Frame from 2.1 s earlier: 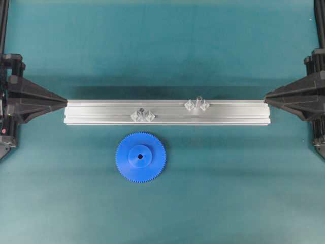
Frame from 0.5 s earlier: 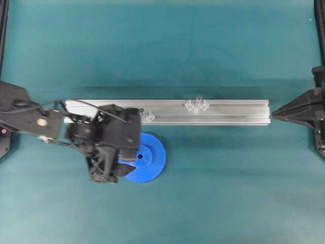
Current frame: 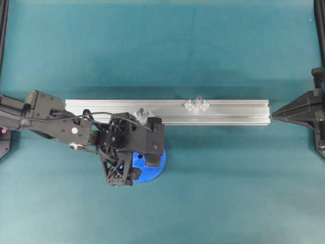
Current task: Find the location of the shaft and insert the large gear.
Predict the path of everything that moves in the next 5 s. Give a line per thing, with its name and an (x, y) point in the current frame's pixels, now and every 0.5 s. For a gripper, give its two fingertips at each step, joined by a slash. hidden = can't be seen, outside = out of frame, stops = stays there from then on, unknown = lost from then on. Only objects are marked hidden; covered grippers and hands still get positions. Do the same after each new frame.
large blue gear: (141, 157) (141, 157) (141, 157) (141, 157) (141, 157) (145, 156) (155, 147) (180, 109) (203, 100) stops
robot's left gripper: (150, 143)/(148, 176) (149, 143)/(147, 176) (152, 144)/(150, 176) (150, 143)/(148, 176) (151, 145)/(149, 174) (152, 147)/(150, 173) (162, 136)/(160, 164) (191, 90)/(188, 119) (214, 88)/(212, 115) (213, 82)/(211, 109) (208, 78)/(207, 104)

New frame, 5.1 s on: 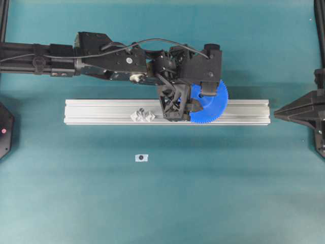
robot's left gripper: (206, 79)/(205, 105) (207, 90)/(204, 117) (208, 81)/(206, 108) (213, 78)/(211, 104) (210, 78)/(209, 104) (210, 78)/(209, 104) (210, 73)/(210, 107) (212, 69)/(213, 103) (211, 71)/(214, 105) (208, 76)/(211, 112) (185, 73)/(190, 110)

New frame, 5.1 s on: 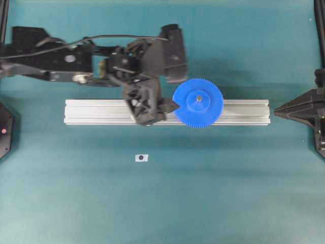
robot's left gripper: (180, 73)/(185, 111) (165, 83)/(167, 122) (151, 83)/(152, 123) (149, 88)/(150, 127) stops

